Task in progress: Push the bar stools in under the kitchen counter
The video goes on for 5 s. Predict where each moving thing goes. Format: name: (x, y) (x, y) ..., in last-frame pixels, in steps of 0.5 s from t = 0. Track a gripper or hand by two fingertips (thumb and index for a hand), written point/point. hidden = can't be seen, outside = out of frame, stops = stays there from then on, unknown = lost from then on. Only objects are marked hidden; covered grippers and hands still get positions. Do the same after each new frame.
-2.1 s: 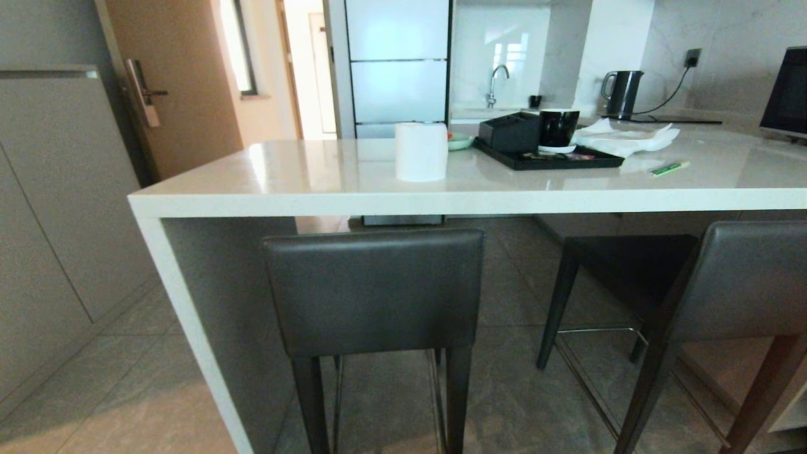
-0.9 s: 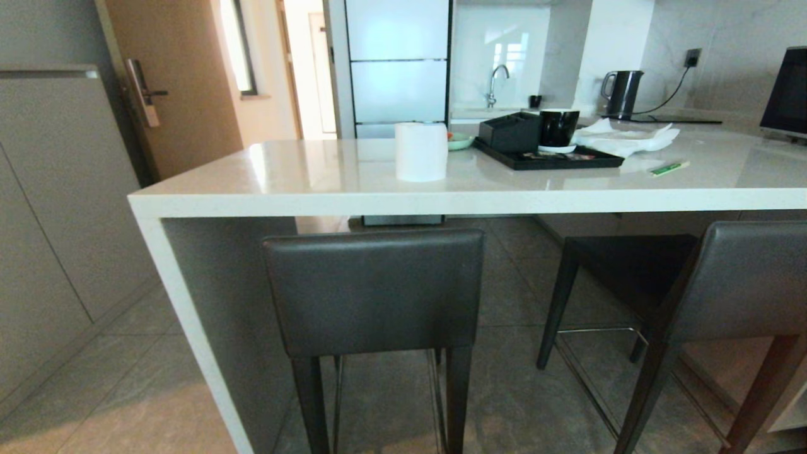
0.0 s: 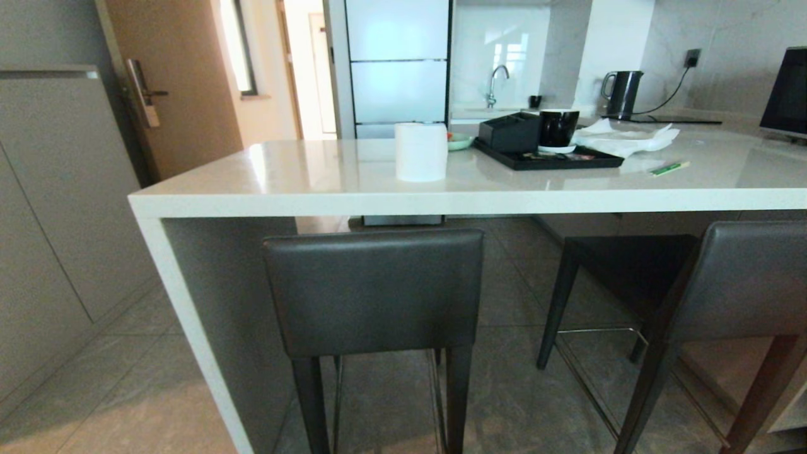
left gripper: outside (39, 380)/(48, 386) (128, 316)/(160, 320) (182, 292)/(211, 302) (222, 284)/(238, 307) (249, 274)/(261, 300) (265, 267)/(275, 290) (281, 270)/(293, 291) (293, 264)/(309, 282) (303, 258)/(317, 272) (308, 280)/(319, 292)
right gripper: outside outside (692, 291)/(658, 294) (635, 289)/(610, 308) (567, 276)/(554, 304) (525, 262)/(516, 292) (490, 252)/(482, 282) (467, 259)/(458, 291) (462, 261)/(453, 289) (462, 261)/(452, 289) (458, 269)/(449, 291)

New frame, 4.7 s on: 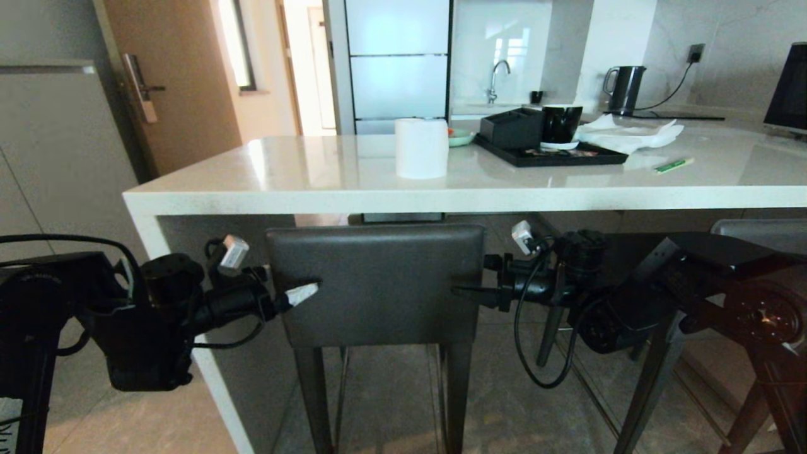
dark leather bar stool: (377, 315) (376, 320) (376, 321) (375, 323) (376, 324) (376, 325) (377, 327) stops
left gripper: (308, 271)/(320, 284) (308, 287)/(318, 299) (308, 291)/(317, 303) (308, 292)/(317, 305) (309, 294)/(319, 306) (309, 295)/(320, 308) (310, 297)/(321, 310) (310, 299)/(321, 313) (306, 292)/(322, 311) (287, 289)/(304, 312) (241, 289)/(256, 317)
right gripper: (460, 264)/(451, 290) (456, 274)/(448, 291) (455, 280)/(448, 294) (454, 285)/(446, 297) (454, 285)/(446, 298) (455, 286)/(447, 299) (456, 287)/(448, 301) (456, 289)/(449, 303) (460, 279)/(449, 302) (482, 269)/(467, 297) (532, 265)/(519, 292)

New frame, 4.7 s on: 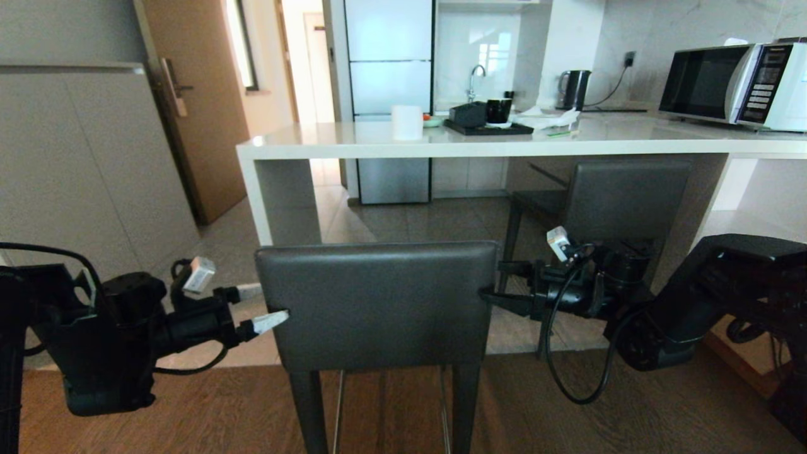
left gripper: (274, 289)/(289, 314) (213, 289)/(227, 320) (147, 293)/(160, 327) (49, 316)/(59, 335) outside outside outside outside outside (44, 205)/(50, 212) (60, 204)/(66, 211)
right gripper: (498, 265)/(480, 294) (561, 265)/(552, 291) (615, 265)/(614, 289) outside outside outside outside outside outside (739, 178)/(732, 184) (722, 185)/(714, 191)

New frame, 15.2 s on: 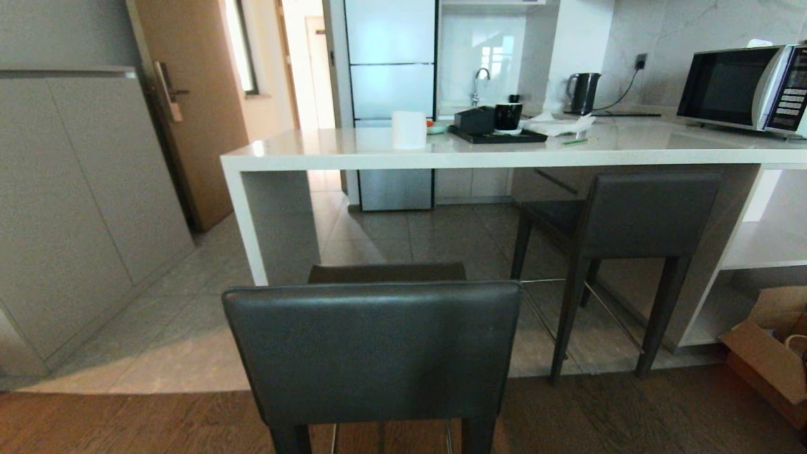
hand on the left: outside outside outside outside outside outside outside outside (262, 111)/(258, 113) (249, 118)/(246, 121) (221, 125)/(218, 129)
hand on the right: outside outside outside outside outside outside outside outside (325, 115)/(329, 120) (305, 113)/(309, 118) (284, 116)/(289, 121)

